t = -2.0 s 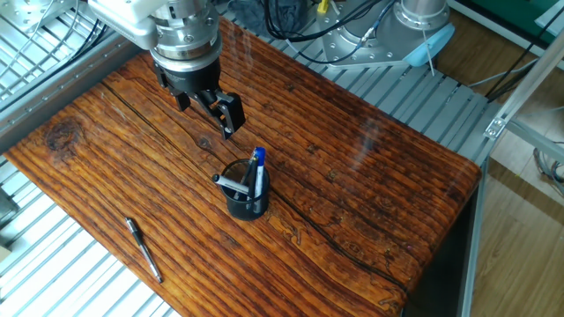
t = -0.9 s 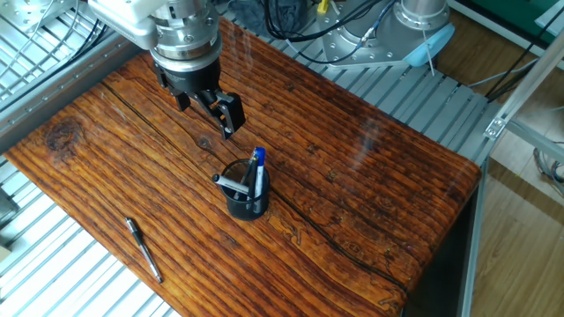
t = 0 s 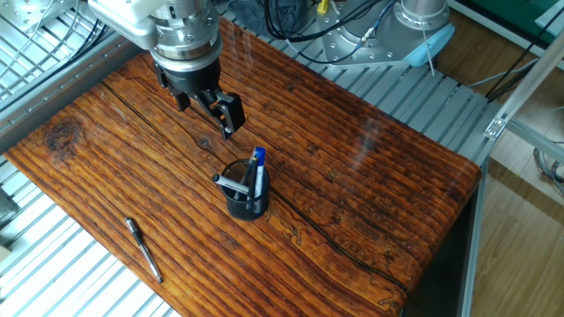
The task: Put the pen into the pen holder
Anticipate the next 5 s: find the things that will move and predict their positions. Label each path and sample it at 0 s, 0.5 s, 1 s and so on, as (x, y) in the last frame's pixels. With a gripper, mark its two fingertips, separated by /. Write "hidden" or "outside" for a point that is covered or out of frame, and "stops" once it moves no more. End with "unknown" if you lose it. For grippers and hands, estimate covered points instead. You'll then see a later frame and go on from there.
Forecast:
gripper: (226, 131)/(187, 105) (207, 123)/(207, 123) (206, 126)/(205, 126) (206, 127)/(205, 127) (205, 127)/(205, 127) (205, 127)/(205, 127) (205, 127)/(205, 126) (199, 123)/(198, 123) (188, 121)/(187, 120) (185, 122)/(184, 122) (183, 122)/(182, 122)

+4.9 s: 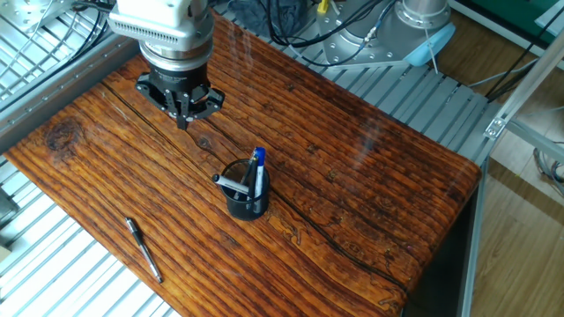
gripper: (184, 122)/(183, 122) (177, 122)/(176, 122) (176, 123)/(175, 123) (173, 117)/(172, 117) (173, 112)/(172, 112) (187, 108)/(186, 108) (173, 121)/(169, 121) (150, 141)/(143, 142) (153, 161)/(139, 164) (152, 178)/(136, 181) (151, 186)/(134, 191)

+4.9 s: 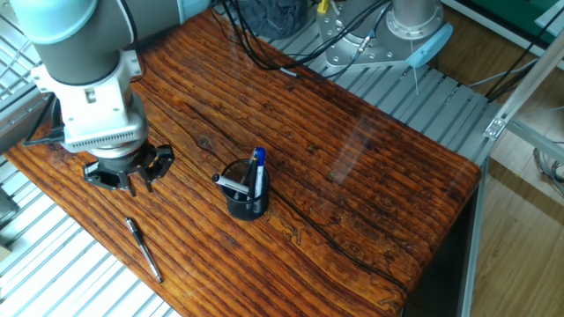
gripper: (151, 186)/(133, 190) (151, 185)/(132, 189) (151, 187)/(132, 191) (142, 201)/(123, 206) (135, 214)/(116, 221) (139, 228)/(120, 236) (146, 221)/(128, 230) (149, 223)/(132, 231) (149, 227)/(131, 234) stops

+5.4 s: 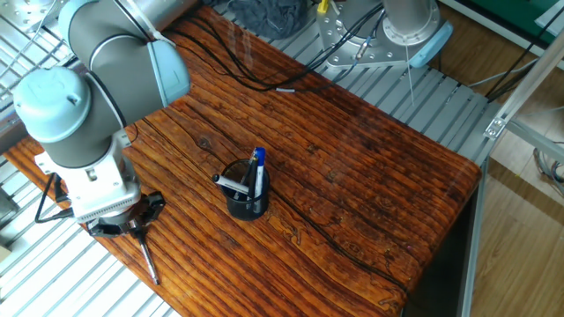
silver and black pen: (144, 252) (142, 248) (146, 230) (141, 220) (137, 214) (145, 203) (160, 184) (175, 161) (192, 151) (207, 141) (210, 137)
gripper: (139, 232)/(135, 234) (136, 227)/(135, 227) (139, 208)/(138, 208) (134, 199)/(133, 199) (127, 192)/(126, 193) (127, 189)/(127, 189) (147, 167)/(146, 167) (160, 142)/(159, 143) (177, 132)/(176, 133) (193, 117)/(192, 118) (196, 108)/(195, 109)

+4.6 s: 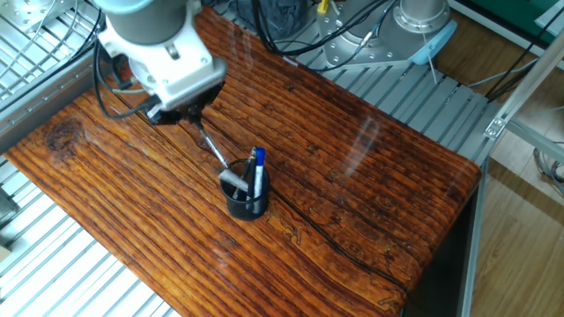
silver and black pen: (210, 139) (210, 137) (213, 141) (218, 153) (221, 160) (222, 163) (223, 166) (221, 165) (215, 160) (213, 162) (216, 165)
gripper: (194, 115)/(194, 115) (195, 107)/(195, 108) (197, 115)/(196, 115) (207, 128)/(206, 129) (208, 134)/(208, 134) (204, 142)/(203, 143) (207, 147)/(207, 148) (205, 138)/(204, 138) (194, 132)/(193, 132) (192, 139)/(191, 140) (198, 140)/(197, 141)

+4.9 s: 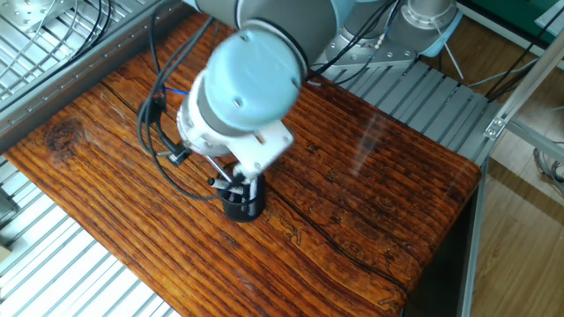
silver and black pen: (215, 166) (219, 165) (222, 166) (224, 169) (226, 176) hidden hidden hidden hidden hidden hidden
gripper: (195, 139)/(194, 140) (205, 143)/(205, 144) (210, 134)/(209, 134) (209, 131)/(209, 132) (210, 141)/(209, 141) (217, 145)/(208, 150) (226, 144)/(206, 155) (230, 146)/(209, 157) (222, 152)/(221, 153) (218, 155)/(218, 155) (209, 150)/(209, 151)

